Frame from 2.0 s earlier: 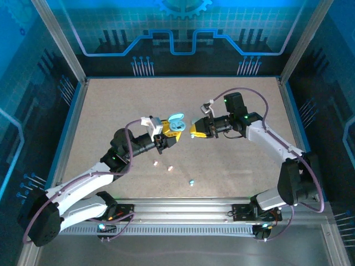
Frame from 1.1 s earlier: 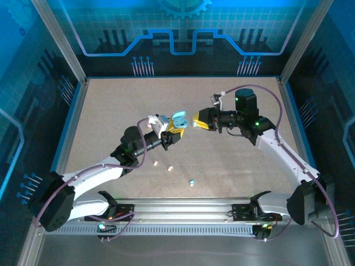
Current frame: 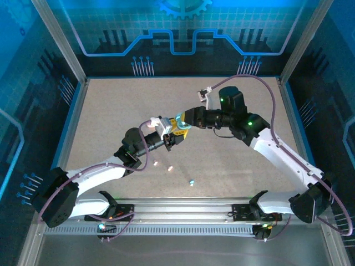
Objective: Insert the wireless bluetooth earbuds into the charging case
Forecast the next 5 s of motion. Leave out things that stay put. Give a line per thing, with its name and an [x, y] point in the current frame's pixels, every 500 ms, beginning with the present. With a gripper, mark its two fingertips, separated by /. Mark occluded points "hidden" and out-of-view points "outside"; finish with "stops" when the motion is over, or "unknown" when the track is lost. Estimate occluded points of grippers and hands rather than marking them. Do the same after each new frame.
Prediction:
blue charging case: [183, 121] [183, 121] [183, 121] [183, 122] [183, 122] [177, 119] [170, 117] stops
blue earbud: [185, 124] hidden hidden hidden hidden hidden [169, 121] stops
robot's left gripper: [183, 122]/[187, 129] [183, 122]/[187, 128] [183, 122]/[187, 128] [183, 122]/[187, 128] [183, 122]/[187, 129] [180, 122]/[184, 128] [170, 118]/[175, 124] stops
robot's right gripper: [181, 118]/[183, 118] [180, 120]/[182, 121] [179, 120]/[181, 121] [179, 121]/[182, 122] [179, 121]/[185, 122] [205, 118]/[212, 117] [207, 152]/[213, 154] [192, 178]/[200, 179] [189, 180]/[196, 181] [187, 179]/[193, 179] [185, 178]/[191, 177]

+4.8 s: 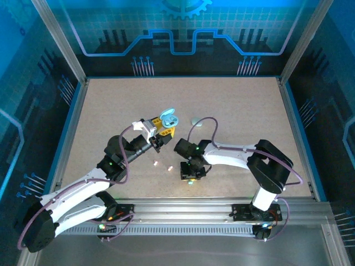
blue charging case: [169, 119] [169, 119] [169, 119] [169, 119] [169, 119] [169, 119] [170, 119] [170, 119] [170, 119] [170, 119] [176, 124]
blue earbud: [168, 122] [168, 122] [168, 122] [168, 122] [168, 122] [168, 122] [169, 122] [169, 122] [169, 122] [169, 122] [175, 127]
blue earbud: [190, 182] [191, 182] [191, 182] [192, 182] [192, 183] [192, 183] [199, 170] [207, 167] [207, 166] [206, 164] [200, 132]
robot's left gripper: [168, 120]/[173, 126] [168, 120]/[173, 126] [168, 120]/[173, 126] [168, 120]/[173, 126] [168, 120]/[174, 126] [168, 120]/[174, 126] [169, 120]/[174, 126] [169, 120]/[174, 126] [169, 120]/[174, 126] [169, 120]/[174, 126] [175, 125]/[180, 131]
robot's right gripper: [185, 178]/[191, 179] [184, 177]/[191, 176] [184, 179]/[190, 177] [186, 181]/[191, 179] [187, 181]/[192, 180] [188, 182]/[193, 180] [197, 169]/[200, 168] [204, 165]/[207, 164] [203, 165]/[208, 164] [204, 162]/[206, 161] [197, 129]/[199, 129]

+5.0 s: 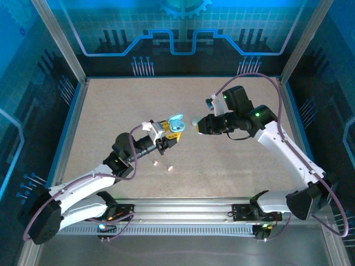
blue charging case: [176, 124] [181, 128] [183, 130] stops
blue earbud: [175, 127] [179, 130] [180, 132] [180, 132] [180, 131] [180, 131] [181, 132] [181, 132] [181, 132] hidden hidden
blue earbud: [200, 132] [193, 131] [189, 131] [188, 131] [188, 130] [188, 131] [187, 131] [186, 131] [187, 131] hidden hidden
robot's left gripper: [175, 125]/[180, 131] [181, 130]/[184, 137] stops
robot's right gripper: [197, 129]/[200, 129] [190, 128]/[191, 128] [188, 126]/[189, 127] [187, 127]/[189, 127] [186, 126]/[188, 127] [186, 127]/[189, 128] [187, 127]/[192, 128] [196, 118]/[202, 119] [188, 113]/[195, 117] [188, 124]/[194, 127] [189, 128]/[192, 132]

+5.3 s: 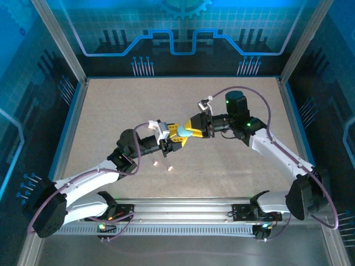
blue charging case: [185, 131] [186, 130] [187, 130] [209, 135] [208, 136] stops
pink charging case: hidden hidden hidden hidden hidden hidden hidden [153, 124] [153, 124] [153, 124] [168, 135]
robot's left gripper: [184, 129]/[187, 136] [184, 129]/[187, 136] [182, 127]/[188, 138] [174, 122]/[184, 136] [168, 120]/[180, 131] [164, 120]/[177, 128] [149, 119]/[164, 119] [143, 123]/[157, 121] [145, 122]/[159, 120] [147, 124]/[158, 123] [163, 133]/[173, 135]
robot's right gripper: [185, 127]/[187, 131] [185, 129]/[186, 132] [189, 127]/[190, 129] [210, 132]/[212, 135] [207, 137]/[209, 140] [204, 133]/[210, 138] [209, 128]/[219, 133] [210, 125]/[221, 130] [212, 130]/[223, 135] stops

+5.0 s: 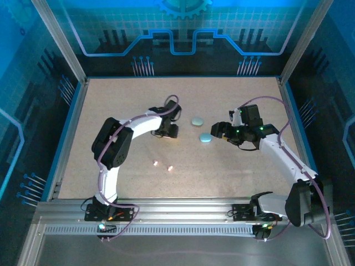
pink charging case: [168, 135] [184, 151] [184, 152] [184, 152] hidden hidden hidden hidden [185, 140] [188, 136] [190, 134]
robot's left gripper: [162, 133]/[172, 134] [177, 149]/[188, 153] [174, 141]/[189, 146] [145, 130]/[161, 129] [137, 129]/[153, 128] [136, 129]/[152, 128] [136, 129]/[152, 128] [140, 131]/[156, 130] [164, 123]/[174, 126] [181, 131]/[187, 134] [184, 131]/[187, 132]
robot's right gripper: [212, 132]/[222, 137] [216, 135]/[227, 140] [209, 139]/[221, 138] [184, 150]/[191, 139] [180, 155]/[186, 145] [180, 157]/[185, 149] [181, 156]/[184, 150] [182, 161]/[185, 155] [183, 143]/[187, 135] [183, 141]/[187, 134] [184, 139]/[191, 127]

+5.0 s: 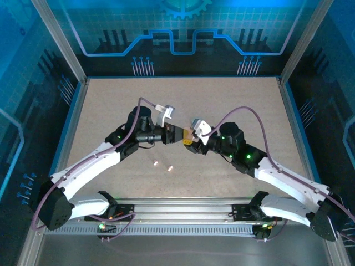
pink charging case: [190, 134] [186, 126] [187, 126] [186, 128] [186, 130] [185, 132] [184, 134] stops
robot's left gripper: [184, 131]/[187, 132] [182, 126]/[184, 125] [183, 126]/[185, 125] [184, 125]/[185, 124] [174, 126]/[179, 135] [176, 130]/[180, 145] [180, 132]/[183, 145] [182, 133]/[184, 144] [183, 134]/[184, 143] [182, 136]/[184, 143] [183, 138]/[184, 145]
robot's right gripper: [184, 139]/[191, 127] [189, 137]/[196, 123] [187, 133]/[193, 121] [188, 131]/[192, 122] [189, 135]/[190, 127] [188, 140]/[188, 132] [188, 139]/[187, 131] [187, 141]/[186, 134] [187, 142]/[187, 133] [188, 139]/[189, 129] [188, 134]/[190, 125]

